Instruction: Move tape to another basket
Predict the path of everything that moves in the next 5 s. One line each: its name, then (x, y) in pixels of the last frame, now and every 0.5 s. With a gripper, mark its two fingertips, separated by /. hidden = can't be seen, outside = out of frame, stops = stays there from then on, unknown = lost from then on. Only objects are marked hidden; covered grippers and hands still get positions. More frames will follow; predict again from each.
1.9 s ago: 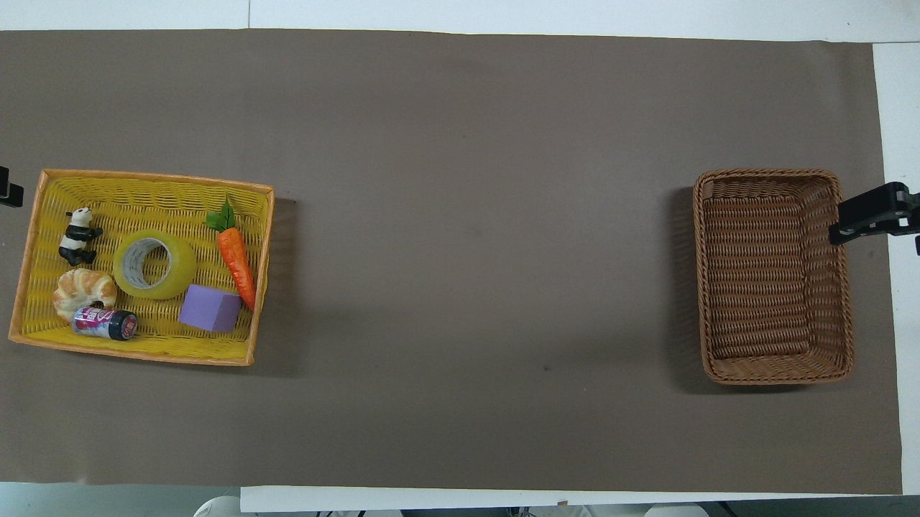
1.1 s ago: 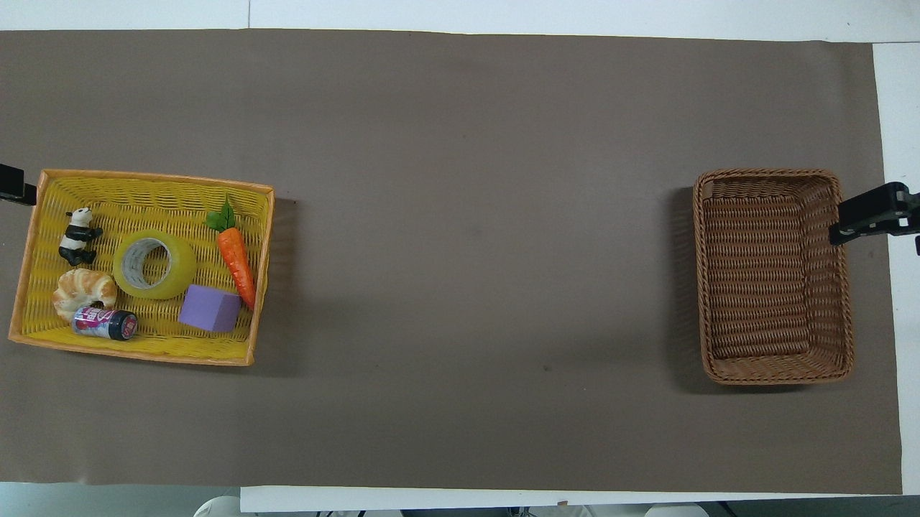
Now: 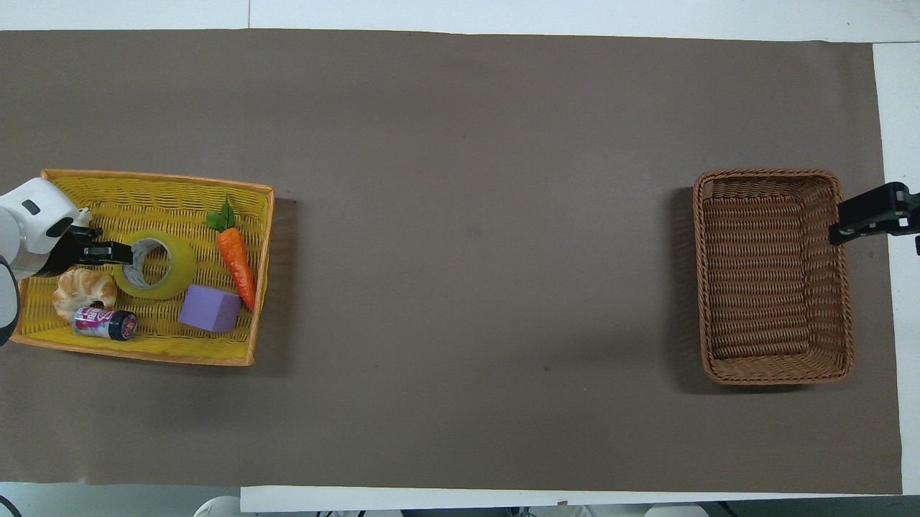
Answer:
yellow tape roll: (154, 264) (154, 264) (154, 264) (154, 259) (148, 175) (298, 178) (378, 175) stops
robot's left gripper: (126, 257)/(88, 258) (136, 264)/(100, 265) (152, 273)/(122, 274) (142, 263)/(129, 263) (125, 182)/(111, 184) (309, 178)/(296, 180) (365, 179)/(351, 181) stops
robot's right gripper: (918, 246)/(836, 236) (918, 246)/(836, 236) (918, 246)/(836, 236) (918, 246)/(836, 236) (918, 246)/(836, 236) (919, 247)/(837, 237) (849, 230)/(790, 228) (697, 202)/(674, 194) (537, 178)/(507, 170) (469, 185)/(434, 172) (447, 192)/(412, 174)

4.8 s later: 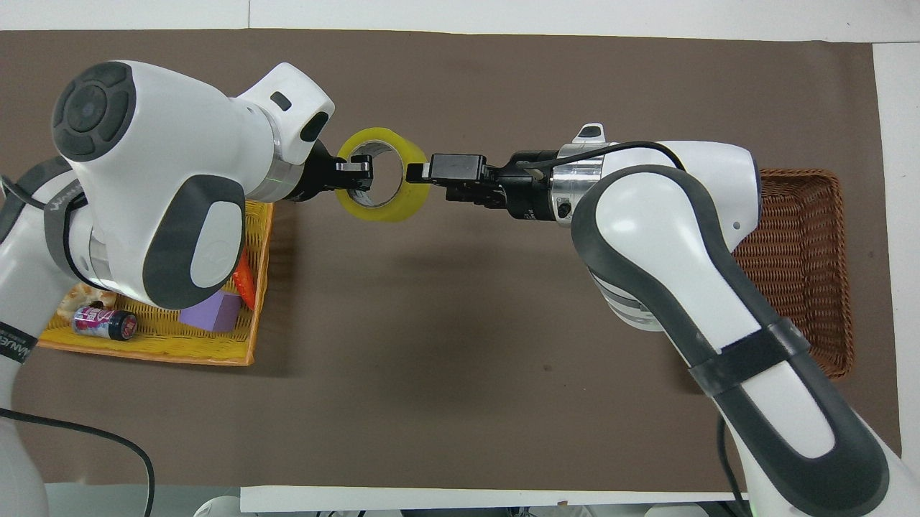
yellow tape roll: (382, 175) (382, 175) (382, 175) (382, 175) (383, 175) (399, 169) (491, 161) (677, 221) (777, 284) (763, 294) (763, 292)
robot's left gripper: (363, 181)/(349, 182) (363, 181)/(349, 182) (363, 181)/(349, 182) (363, 181)/(349, 182) (363, 181)/(350, 183) (345, 169)/(289, 171) (100, 135)/(19, 134) (1, 145)/outside (5, 150)/outside outside outside
robot's right gripper: (450, 191)/(414, 175) (446, 192)/(411, 173) (431, 192)/(395, 175) (420, 191)/(391, 178) (415, 189)/(393, 180) (418, 189)/(396, 179) (516, 164)/(505, 151) (736, 234)/(735, 228) (797, 291)/(798, 290) (779, 292)/(775, 292) (782, 291)/(772, 295)

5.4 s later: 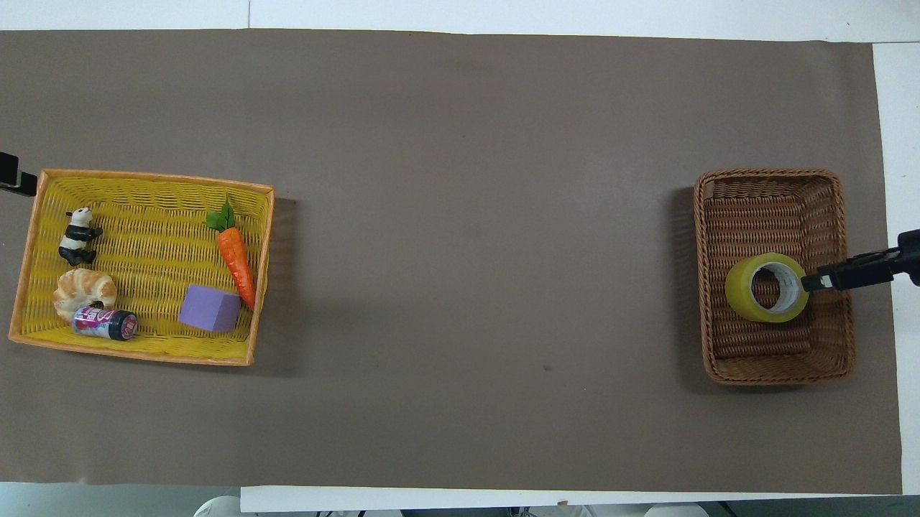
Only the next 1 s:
robot's right gripper: (818, 274)/(802, 283) (882, 246)/(843, 262) outside/(864, 240)

